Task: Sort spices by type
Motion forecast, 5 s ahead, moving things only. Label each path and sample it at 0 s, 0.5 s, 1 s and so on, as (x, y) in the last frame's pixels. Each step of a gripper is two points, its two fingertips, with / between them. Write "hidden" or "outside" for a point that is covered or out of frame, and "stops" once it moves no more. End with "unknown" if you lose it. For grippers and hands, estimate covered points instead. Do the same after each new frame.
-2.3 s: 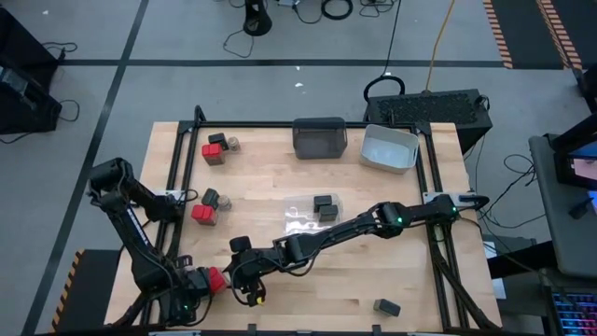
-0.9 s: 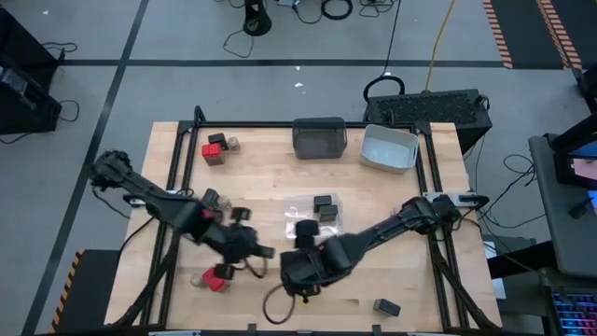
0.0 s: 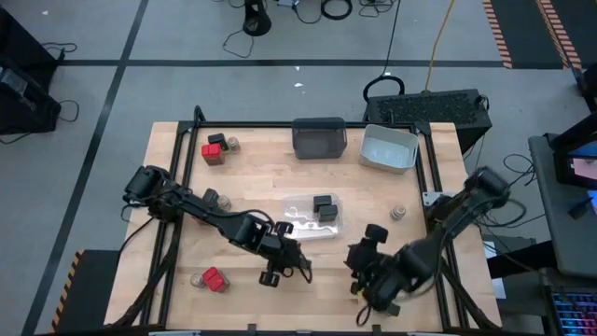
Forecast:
robot's left gripper: (294, 257)/(292, 266) (292, 257)/(291, 266) (290, 256)/(288, 269) (286, 251)/(283, 265) (263, 223)/(261, 238) (259, 226)/(255, 240) (255, 236)/(249, 250) stops
robot's right gripper: (344, 260)/(347, 247) (337, 243)/(338, 231) (336, 252)/(337, 239) (333, 249)/(334, 237) (316, 255)/(316, 242) (290, 266)/(291, 253) (285, 270)/(287, 256) (291, 267)/(293, 254) (287, 269)/(290, 255) (288, 271)/(291, 258) (291, 268)/(292, 261)

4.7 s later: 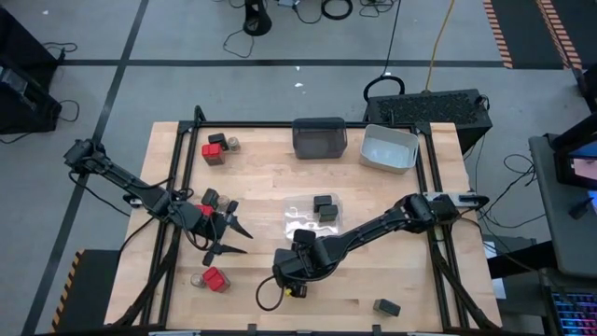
robot's right gripper: (290, 270)/(292, 258) (290, 268)/(291, 261) (309, 237)/(309, 229) (314, 227)/(314, 219) (324, 225)/(325, 217) (322, 225)/(322, 217) (321, 226)/(321, 218) (322, 226)/(322, 218) stops

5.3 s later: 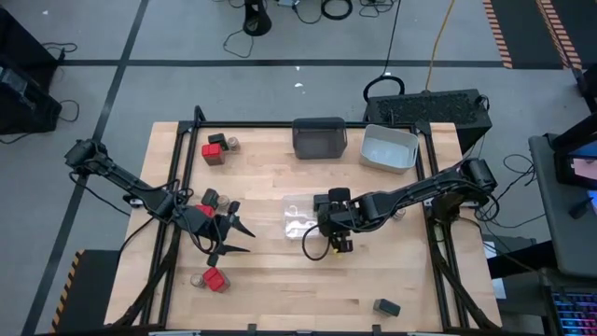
robot's left gripper: (256, 238)/(251, 252) (256, 238)/(251, 252) (256, 238)/(251, 252) (256, 238)/(251, 252) (259, 190)/(257, 205) (242, 144)/(245, 154) (237, 146)/(240, 152) (221, 153)/(230, 155) (213, 165)/(223, 167) (203, 182)/(213, 187) (201, 189)/(210, 195)
robot's right gripper: (328, 225)/(327, 218) (328, 226)/(327, 217) (328, 226)/(327, 217) (323, 224)/(322, 214) (318, 193)/(317, 183) (305, 148)/(306, 138) (298, 131)/(301, 121) (295, 148)/(295, 139) (295, 150)/(295, 141) (294, 149)/(296, 143) (293, 154)/(295, 147)

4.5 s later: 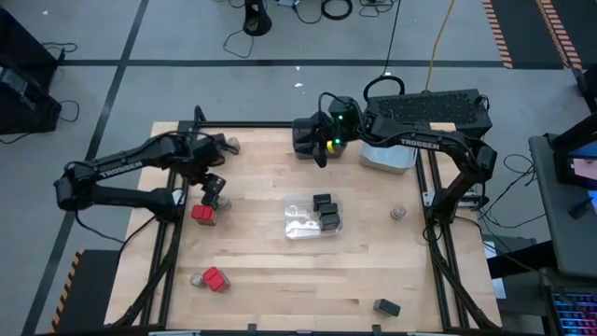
black-lidded spice jar: (212, 200) (212, 200) (212, 200) (212, 200) (212, 200) (212, 200) (212, 200) (212, 199) (212, 198) (223, 192) (264, 192)
robot's left gripper: (203, 182)/(213, 187) (201, 189)/(210, 195) (201, 186)/(211, 193) (201, 190)/(211, 197) (204, 195)/(213, 201) (204, 197)/(213, 203) (205, 197)/(214, 203) (206, 197)/(213, 202) (205, 197)/(211, 202) (209, 180)/(215, 185) (256, 170)/(259, 174)
robot's right gripper: (294, 149)/(296, 143) (293, 154)/(295, 147) (295, 163)/(297, 156) (295, 167)/(296, 160) (295, 168)/(296, 161) (295, 168)/(296, 160) (295, 168)/(296, 161) (295, 167)/(296, 160) (295, 167)/(296, 160) (292, 163)/(292, 155) (291, 159)/(291, 151)

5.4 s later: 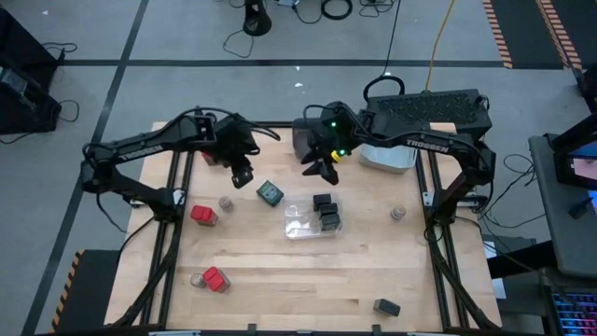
robot's left gripper: (249, 163)/(252, 168) (258, 171)/(261, 180) (267, 177)/(267, 178) (264, 185)/(264, 185) (264, 183)/(264, 183) (261, 186)/(261, 186) (257, 183)/(257, 183) (256, 180)/(256, 180) (251, 167)/(251, 167) (253, 178)/(253, 178) (261, 183)/(261, 183)
robot's right gripper: (302, 174)/(301, 164) (300, 170)/(299, 160) (306, 175)/(306, 166) (307, 175)/(307, 166) (306, 172)/(306, 163) (306, 172)/(306, 163) (306, 173)/(306, 164) (306, 172)/(306, 163) (297, 172)/(296, 162) (282, 180)/(279, 170) (281, 183)/(279, 173)

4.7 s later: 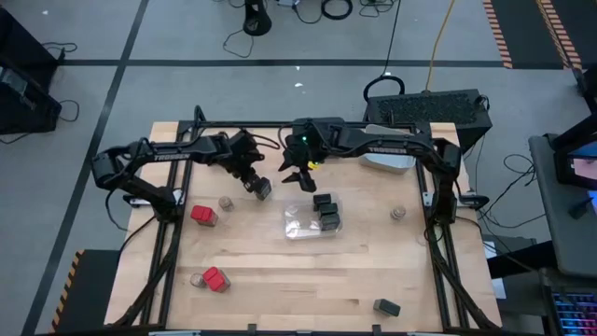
black-lidded spice jar: (262, 189) (264, 190) (266, 190) (266, 190) (266, 190) (266, 190) (267, 189) (274, 179) (282, 175) (293, 190) (294, 196)
robot's left gripper: (257, 180)/(257, 180) (264, 184)/(264, 184) (264, 176)/(264, 176) (250, 167)/(251, 168) (238, 163)/(240, 165) (237, 161)/(239, 163) (237, 161)/(239, 163) (237, 161)/(239, 163) (233, 157)/(236, 159) (232, 155)/(234, 158) (239, 151)/(241, 154)
robot's right gripper: (281, 182)/(279, 172) (281, 183)/(279, 173) (280, 185)/(277, 175) (266, 194)/(262, 180) (259, 202)/(252, 187) (263, 198)/(256, 184) (266, 195)/(262, 186) (263, 185)/(261, 179) (284, 175)/(282, 169) (293, 189)/(291, 184) (294, 197)/(294, 191)

